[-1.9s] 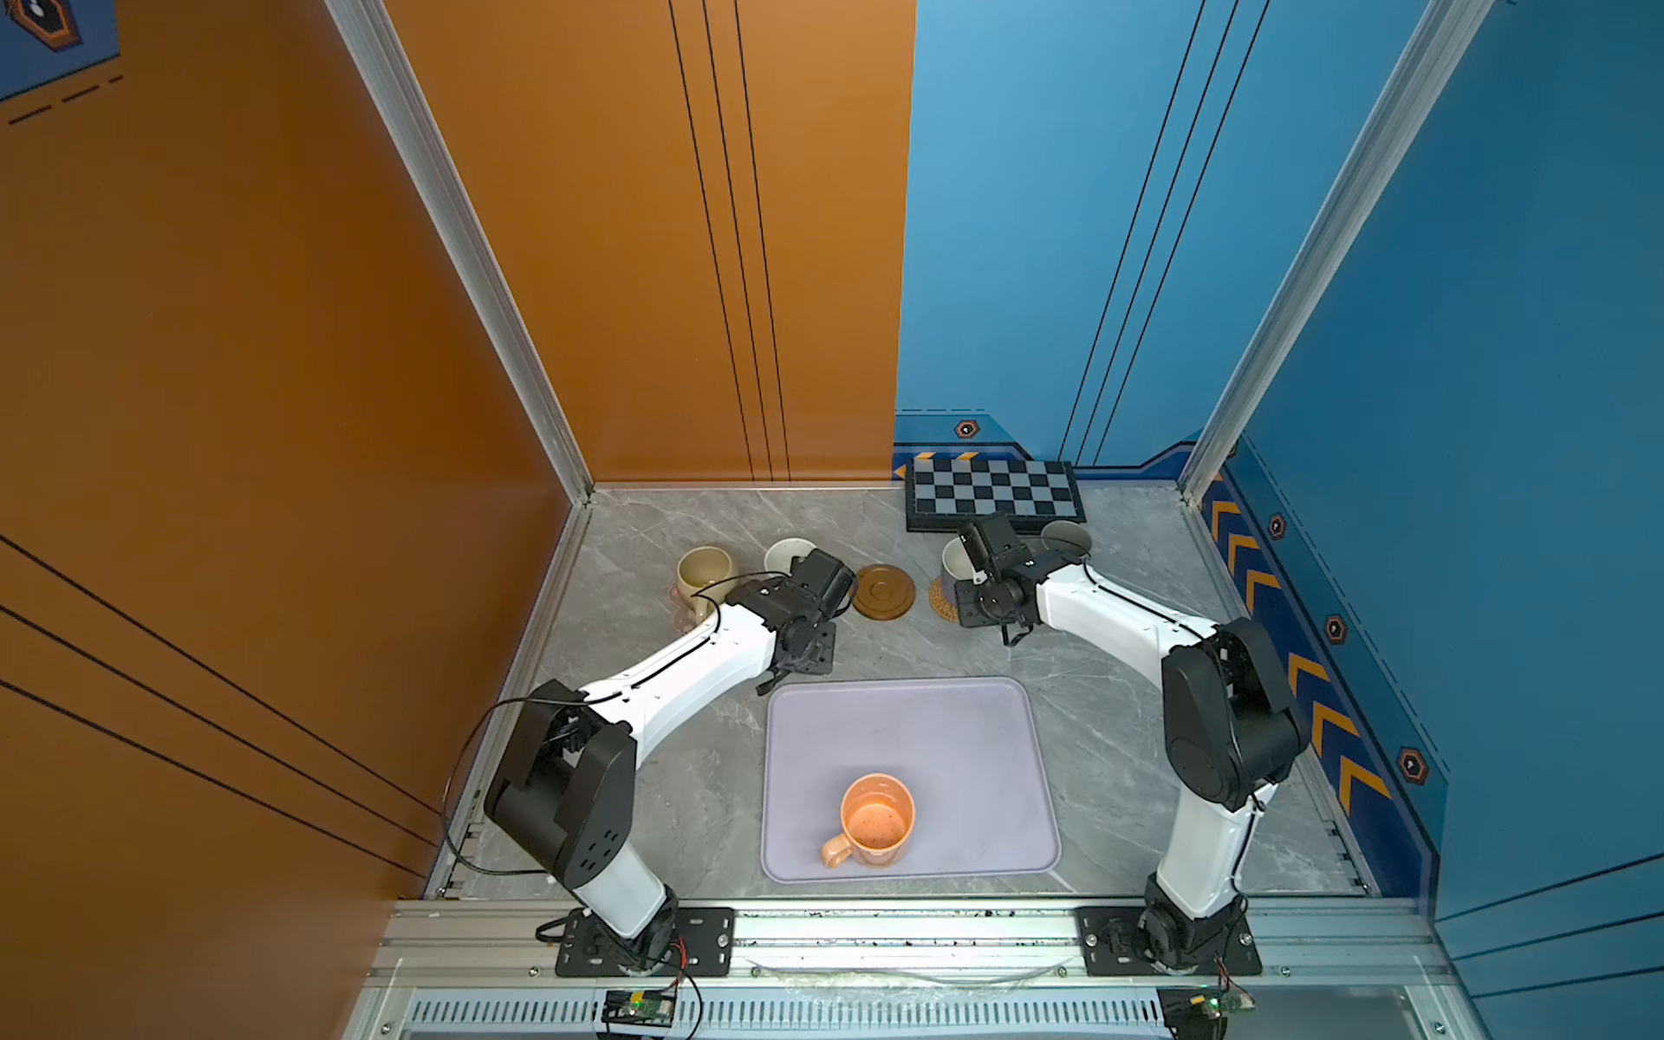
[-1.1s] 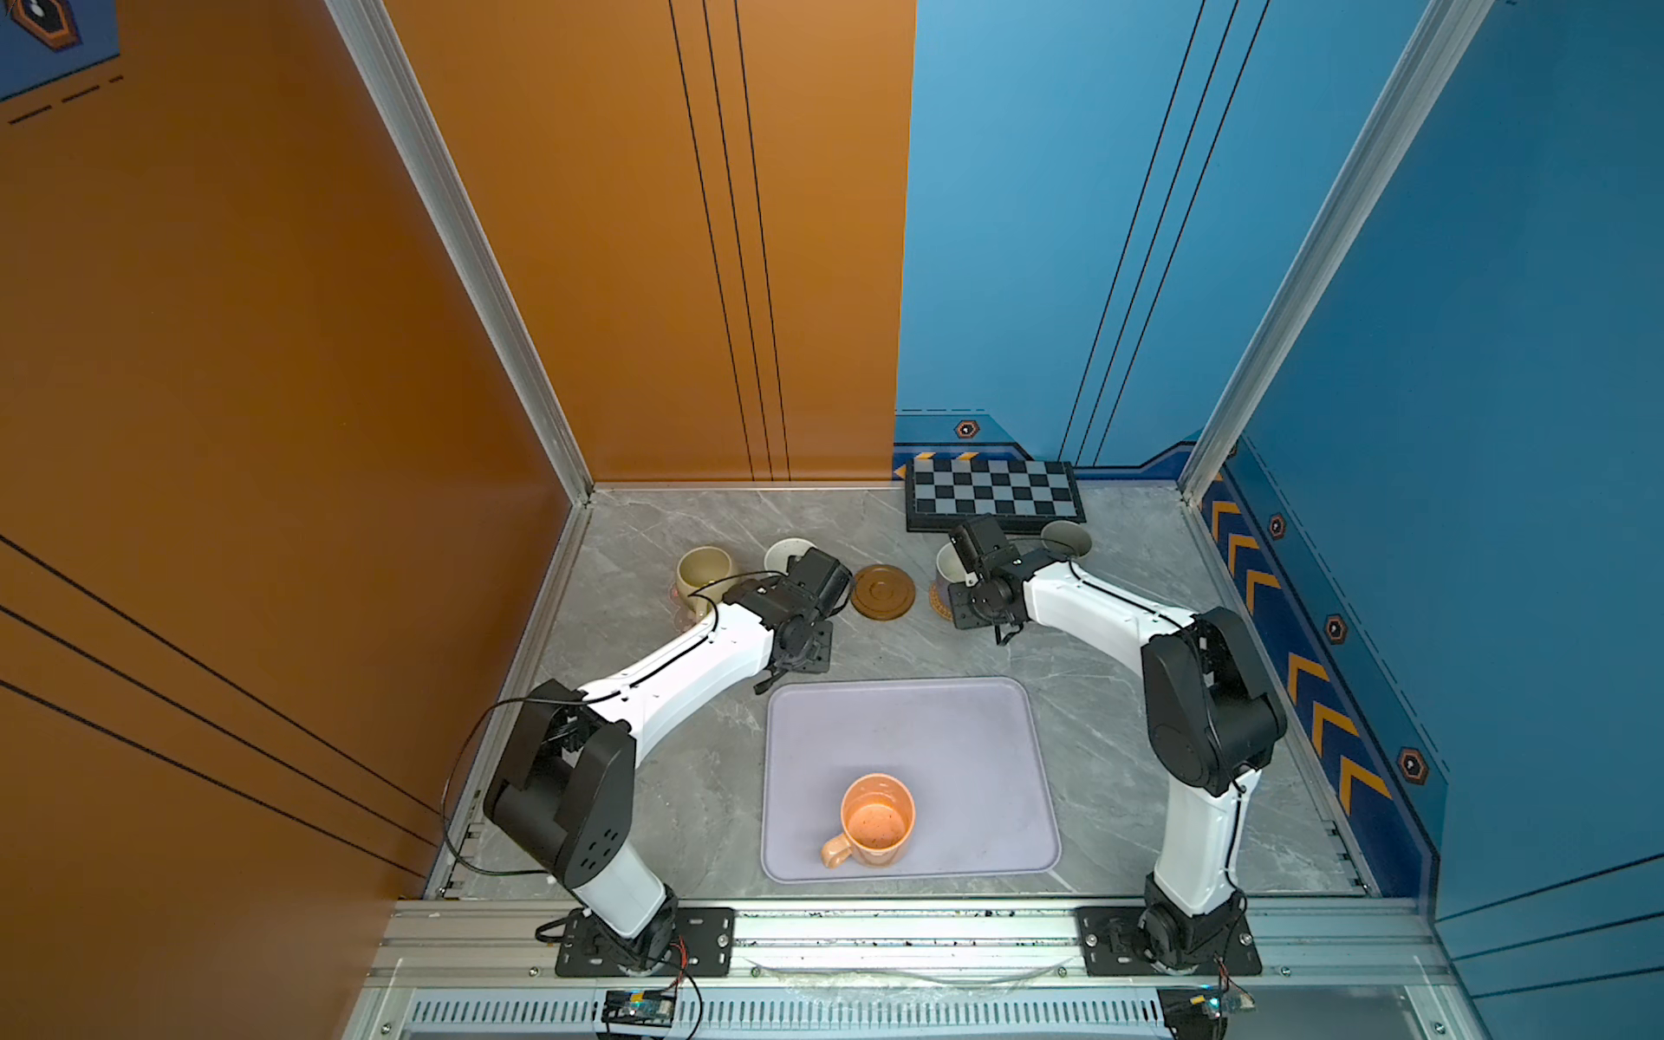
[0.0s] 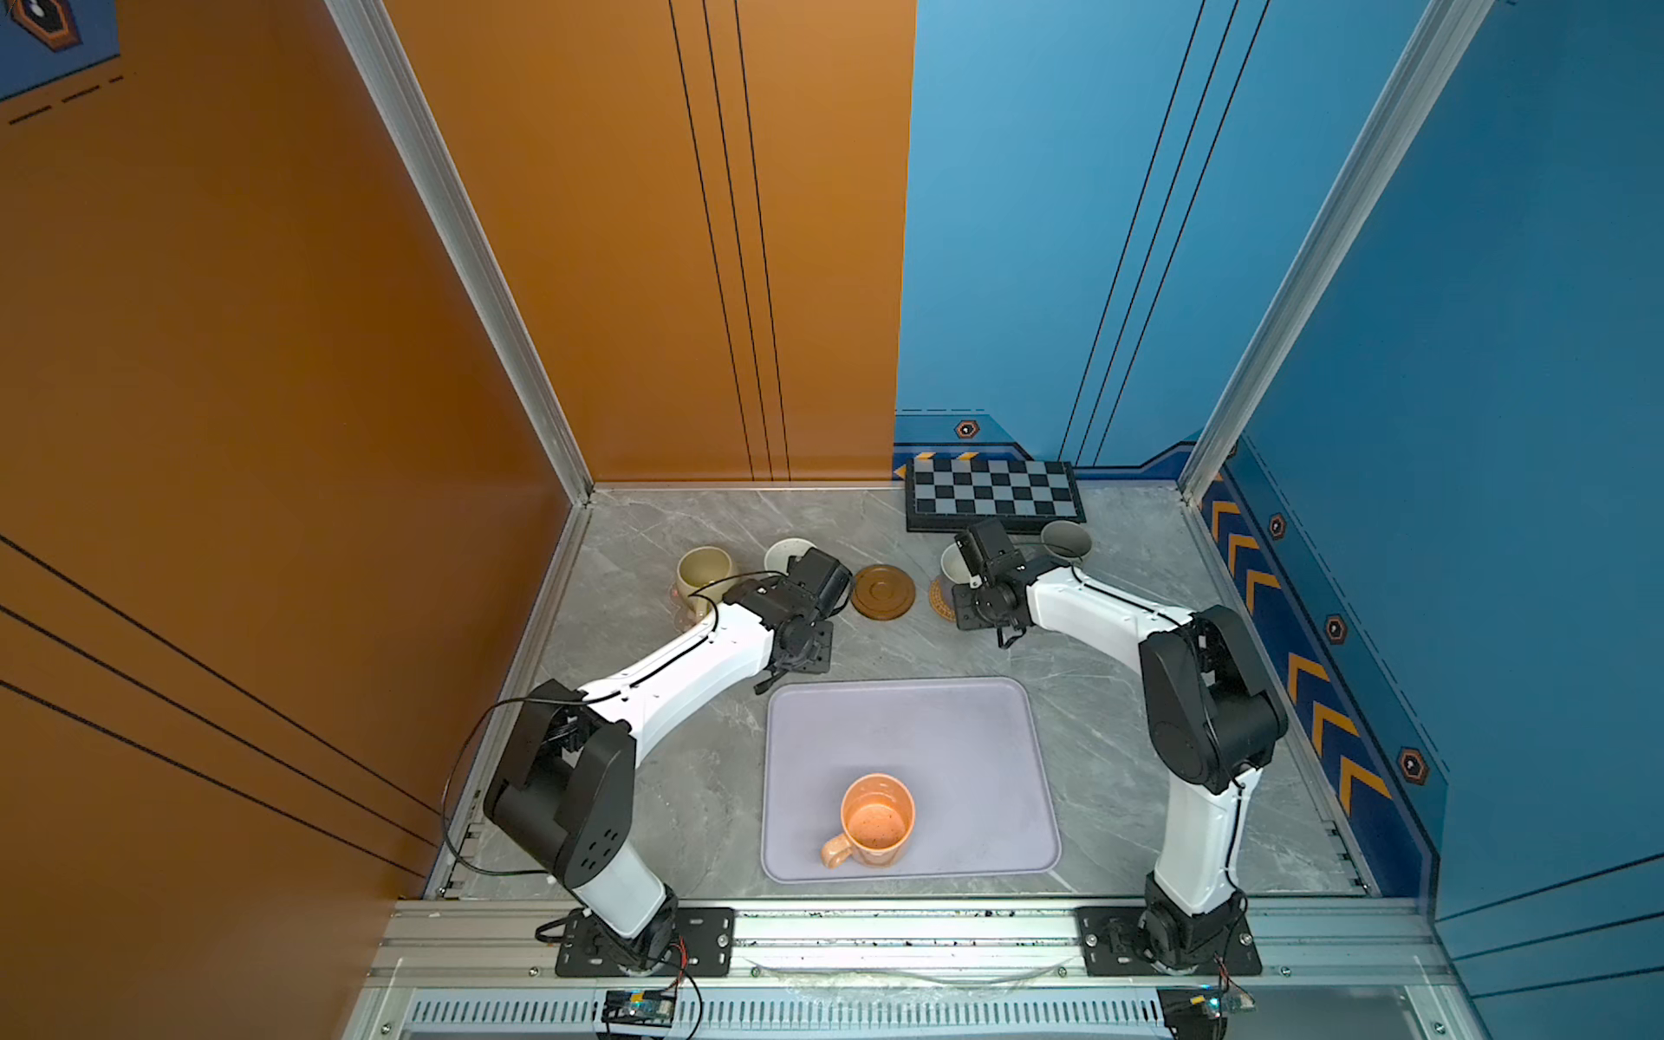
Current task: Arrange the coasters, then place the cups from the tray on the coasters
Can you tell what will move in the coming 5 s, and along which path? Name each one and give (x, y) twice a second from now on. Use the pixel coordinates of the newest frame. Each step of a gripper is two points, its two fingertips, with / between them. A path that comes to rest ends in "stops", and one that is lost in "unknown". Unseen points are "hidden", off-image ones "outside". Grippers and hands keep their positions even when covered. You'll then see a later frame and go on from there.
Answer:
robot's left gripper: (782, 651)/(808, 653) (782, 651)/(808, 653) (784, 649)/(810, 652) (778, 661)/(807, 664) (778, 696)/(808, 702) (790, 738)/(820, 752) (792, 773)/(823, 793) (812, 822)/(841, 849) (815, 828)/(843, 856) (817, 831)/(845, 859) (829, 841)/(856, 869)
robot's right gripper: (973, 609)/(981, 608) (971, 610)/(981, 609) (961, 604)/(994, 603) (967, 588)/(1005, 587) (987, 579)/(1036, 578) (1000, 583)/(1050, 583) (1005, 584)/(1055, 584) (1010, 584)/(1061, 586) stops

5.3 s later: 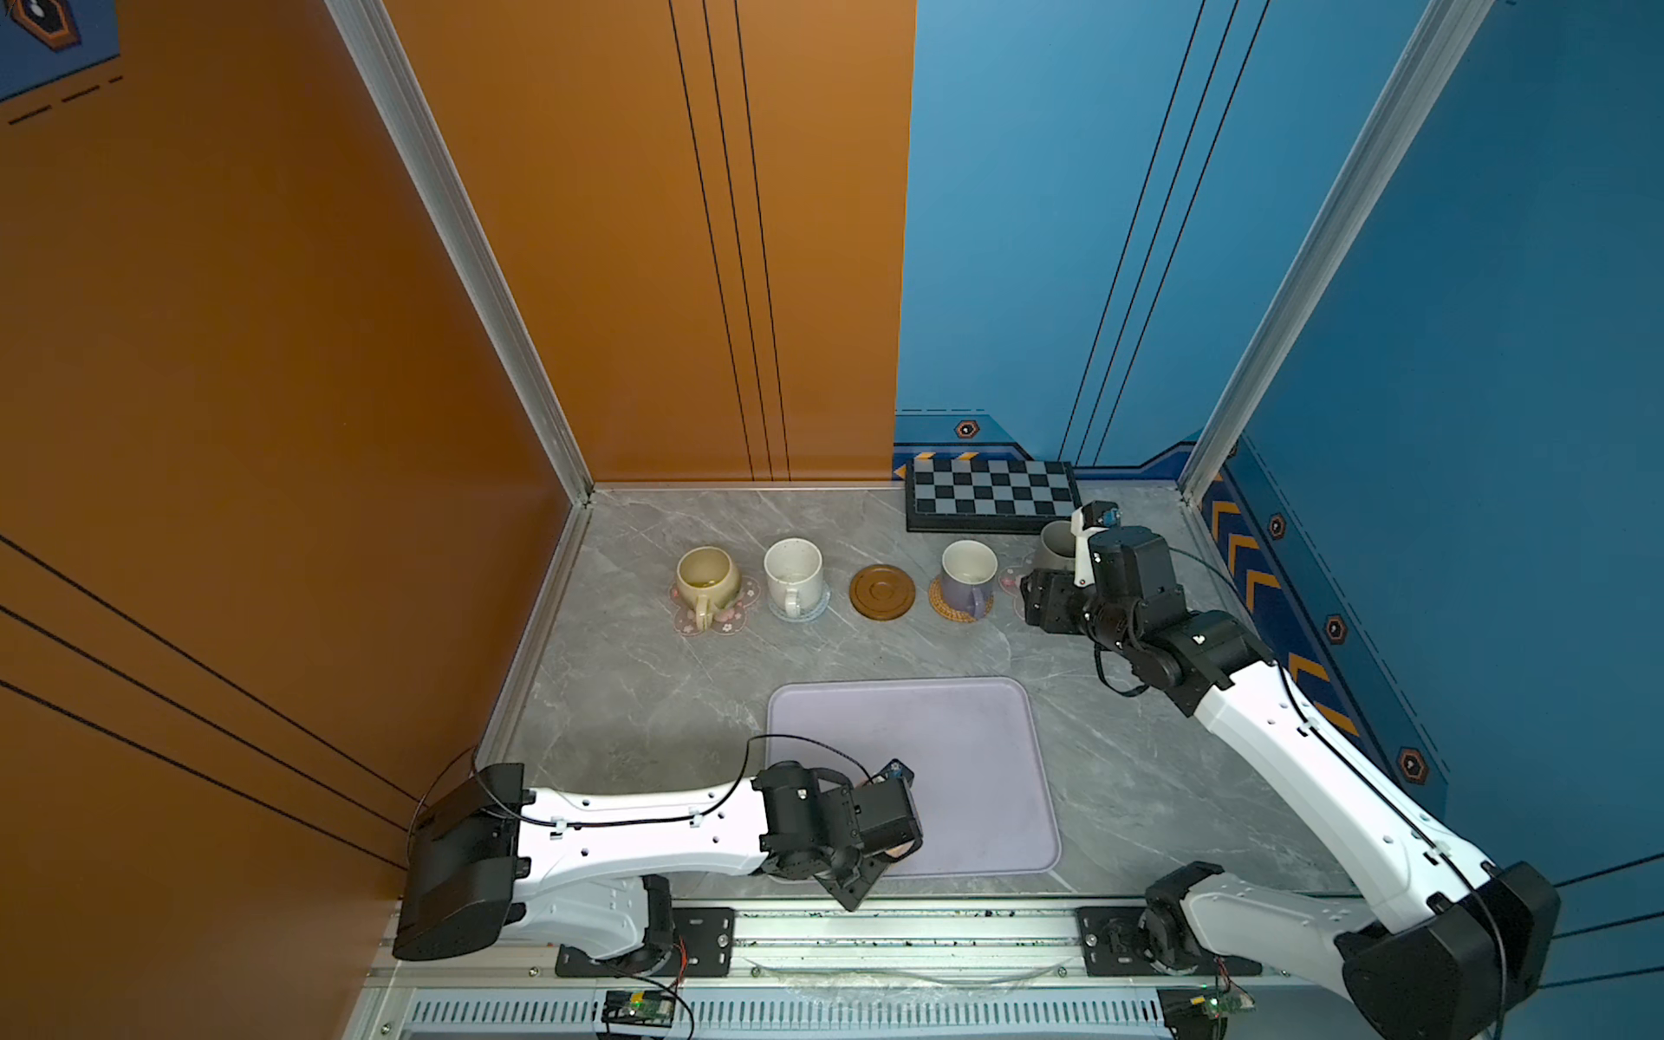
robot's left gripper: (842, 852)/(869, 879) (865, 862)/(892, 889) (860, 854)/(886, 876) (860, 851)/(883, 868) (857, 844)/(884, 864) (853, 840)/(877, 856) (855, 839)/(870, 848) stops

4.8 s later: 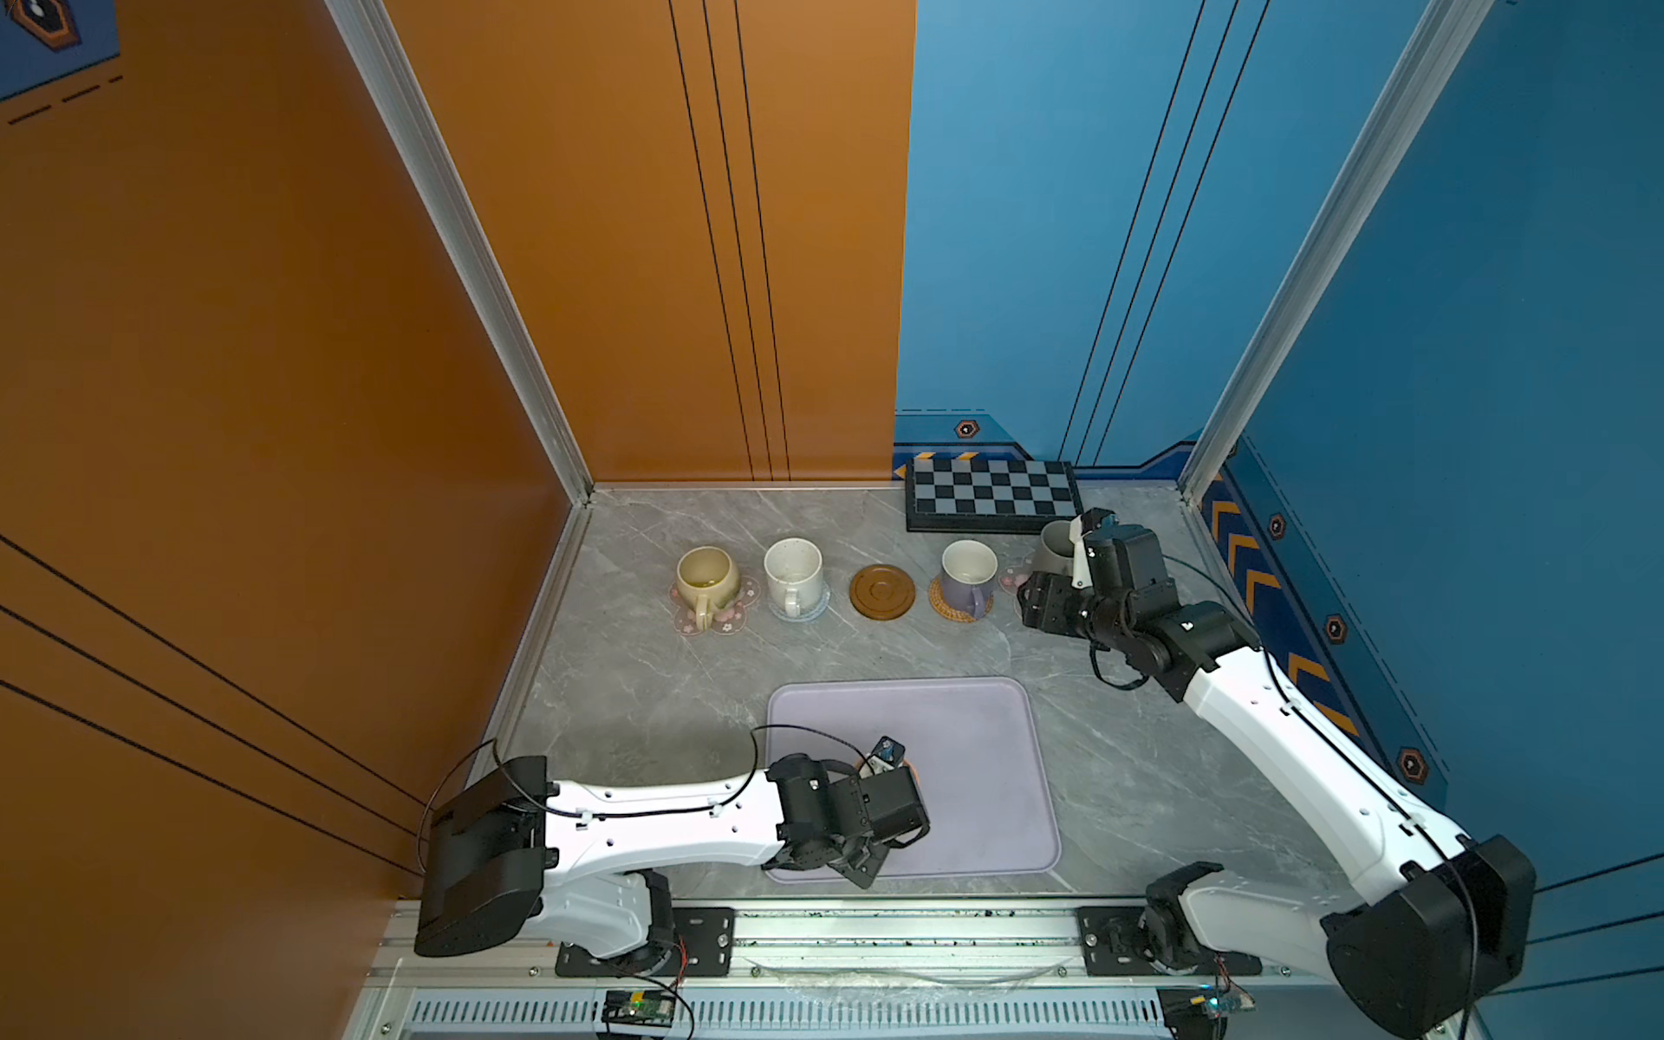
orange cup: (884, 801) hidden hidden hidden (881, 749) hidden hidden hidden hidden hidden hidden
robot's left gripper: (853, 838)/(863, 844) (847, 834)/(858, 841) (842, 826)/(852, 833) (845, 816)/(856, 822) (852, 766)/(862, 772) (852, 687)/(863, 691) (864, 645)/(875, 648) (864, 621)/(874, 623) (865, 605)/(875, 607) stops
robot's right gripper: (1020, 592)/(1068, 601) (1018, 594)/(1066, 602) (1018, 595)/(1065, 603) (1019, 594)/(1067, 602) (1023, 593)/(1071, 602) (1035, 589)/(1083, 599) (1055, 593)/(1103, 605) (1067, 597)/(1116, 610) (1068, 606)/(1116, 620) stops

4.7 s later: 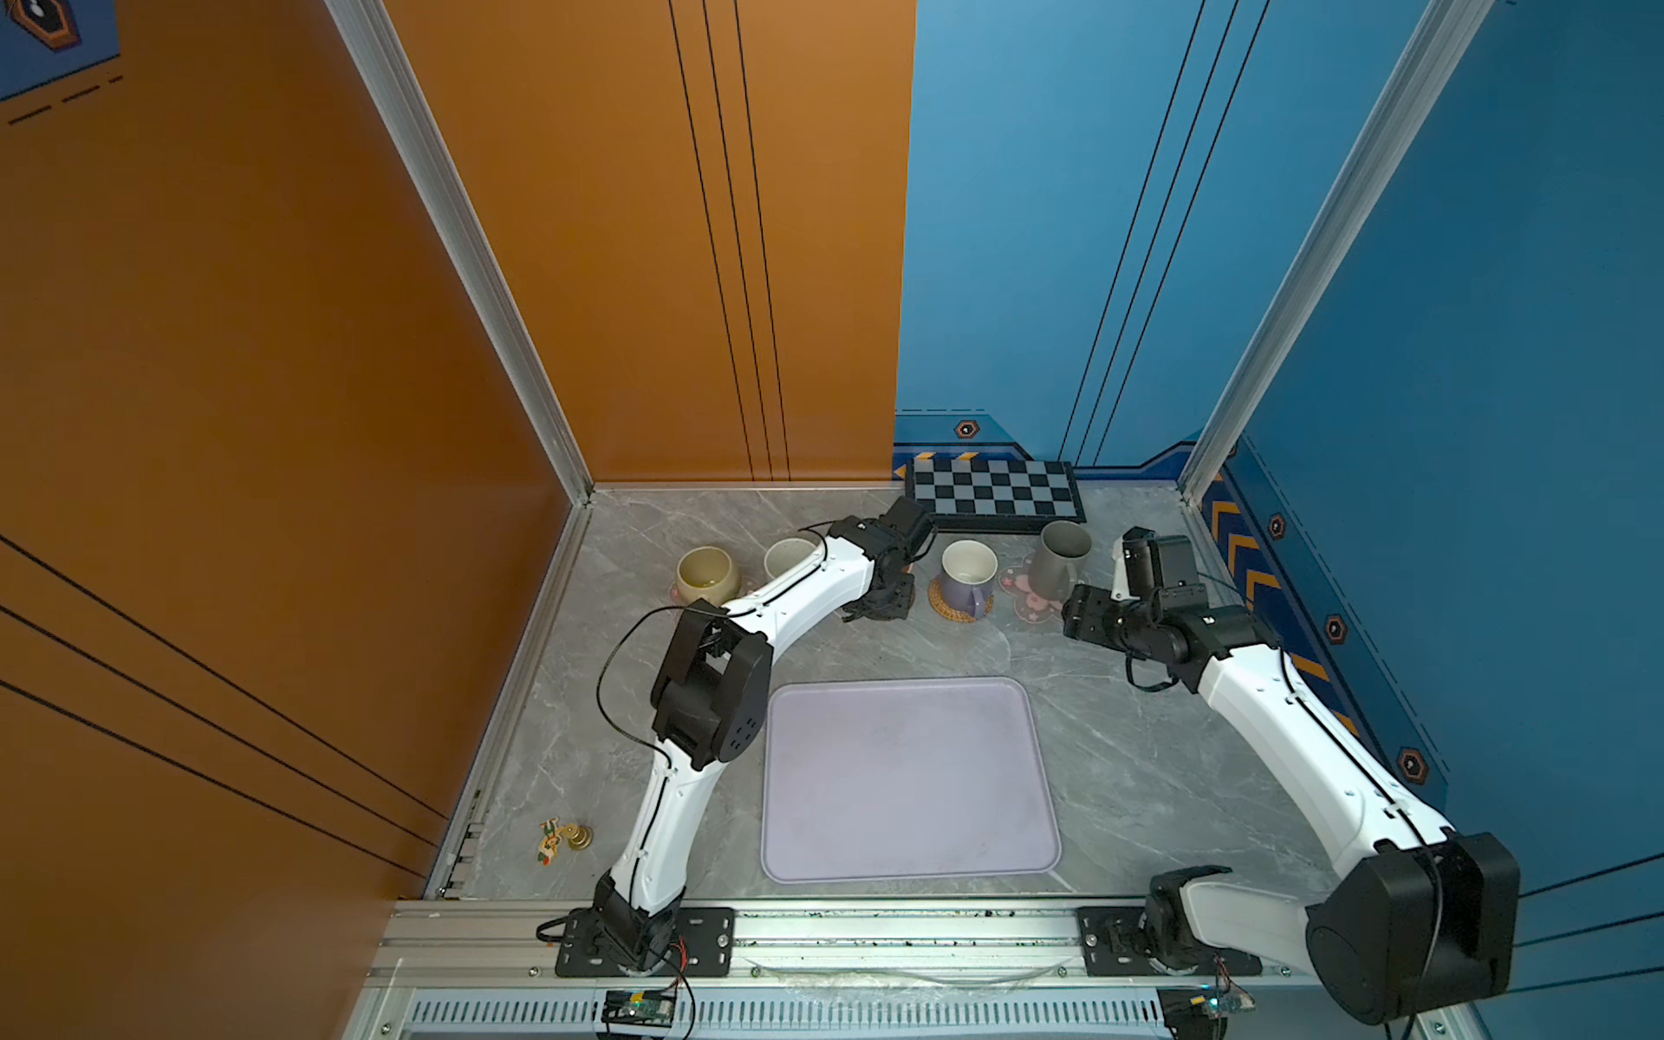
robot's left gripper: (871, 604)/(881, 606) (875, 605)/(884, 606) (864, 602)/(899, 606) (842, 582)/(894, 586) (761, 590)/(826, 600) (602, 674)/(672, 656) (614, 655)/(678, 636) (631, 629)/(694, 619) (638, 636)/(701, 627) stops
robot's right gripper: (1065, 610)/(1113, 623) (1066, 610)/(1114, 623) (1060, 613)/(1107, 625) (1057, 600)/(1104, 612) (1060, 601)/(1110, 612) (1082, 619)/(1135, 631) (1105, 623)/(1155, 640) (1103, 616)/(1152, 630) (1078, 634)/(1141, 642) (1079, 617)/(1143, 625) (1080, 617)/(1145, 625)

